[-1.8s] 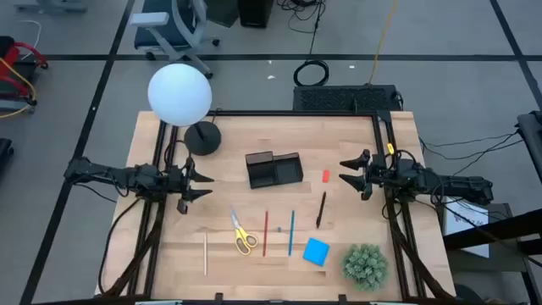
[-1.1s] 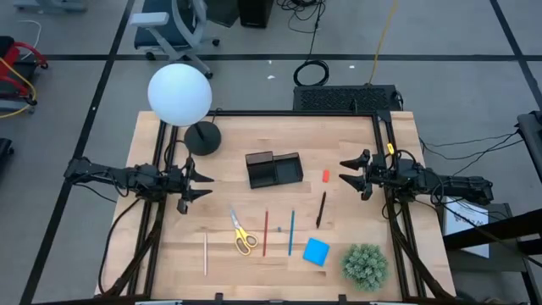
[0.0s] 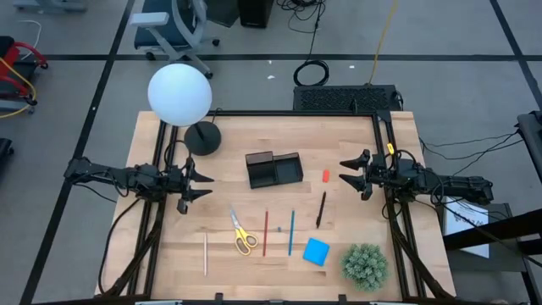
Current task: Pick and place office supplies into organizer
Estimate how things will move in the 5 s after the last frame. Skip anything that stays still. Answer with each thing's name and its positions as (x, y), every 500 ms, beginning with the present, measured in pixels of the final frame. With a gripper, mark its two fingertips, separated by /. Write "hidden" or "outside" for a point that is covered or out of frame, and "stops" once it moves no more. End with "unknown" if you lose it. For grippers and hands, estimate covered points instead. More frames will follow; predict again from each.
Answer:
robot's left gripper: (214, 182)/(213, 191) (214, 182)/(213, 191) (214, 182)/(213, 191) (214, 182)/(213, 191) (214, 182)/(213, 191) (214, 182)/(213, 191) (214, 182)/(213, 191) (214, 181)/(212, 191) (213, 178)/(212, 188) (213, 171)/(213, 180) (210, 163)/(211, 171)

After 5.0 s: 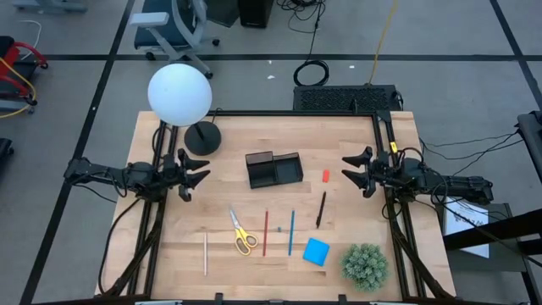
robot's right gripper: (339, 173)/(339, 162) (339, 175)/(340, 162) (335, 171)/(336, 155) (327, 176)/(324, 160) (326, 186)/(320, 172) (324, 197)/(315, 185) (326, 204)/(314, 195) (327, 207)/(315, 200) (325, 213)/(314, 207) (325, 217)/(314, 213) (325, 218)/(314, 214)

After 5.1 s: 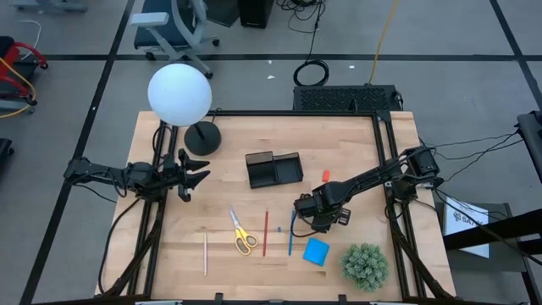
black pen: hidden hidden hidden hidden hidden hidden hidden (267, 198) (264, 182) (261, 166) (263, 156)
robot's right gripper: (325, 218)/(314, 214) (322, 217)/(318, 216) (322, 217)/(320, 216) (322, 214)/(321, 214) (317, 214)/(316, 213) (307, 210)/(306, 208) (287, 213)/(286, 212) (260, 203)/(259, 202) (247, 181)/(247, 179) (252, 159)/(252, 157) (263, 152)/(263, 150)

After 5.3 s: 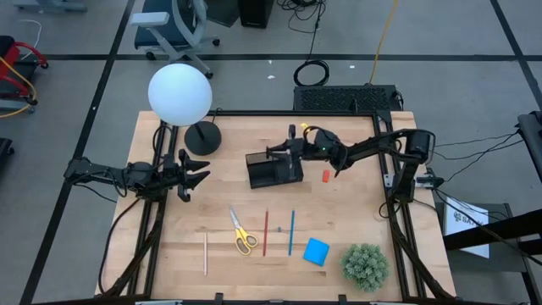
robot's right gripper: (266, 151)/(266, 150) (266, 151)/(266, 149) (266, 152)/(267, 145) (266, 155)/(267, 144) (265, 154)/(268, 142) (265, 157)/(267, 145) (268, 167)/(268, 155) (282, 177)/(281, 164) (289, 199)/(285, 186) (291, 207)/(286, 196) (291, 223)/(282, 215)

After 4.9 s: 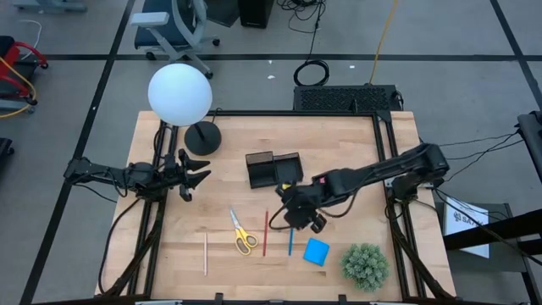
robot's right gripper: (290, 219)/(281, 210) (295, 230)/(285, 223) (293, 231)/(283, 226) (295, 236)/(284, 232) (296, 241)/(287, 238) (295, 240)/(293, 239) (292, 240)/(292, 240) (290, 240)/(290, 240) (291, 235)/(285, 233) (295, 236)/(289, 234) (296, 235)/(295, 235)

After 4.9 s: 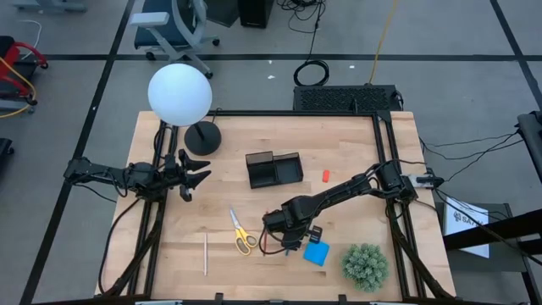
robot's right gripper: (296, 235)/(295, 235) (295, 235)/(294, 235) (291, 233)/(291, 233) (288, 228)/(288, 228) (289, 227)/(283, 224) (287, 228)/(281, 225) (287, 229)/(283, 227) (289, 230)/(288, 230) (288, 230)/(288, 230) (286, 227)/(285, 227) (288, 226)/(284, 223)

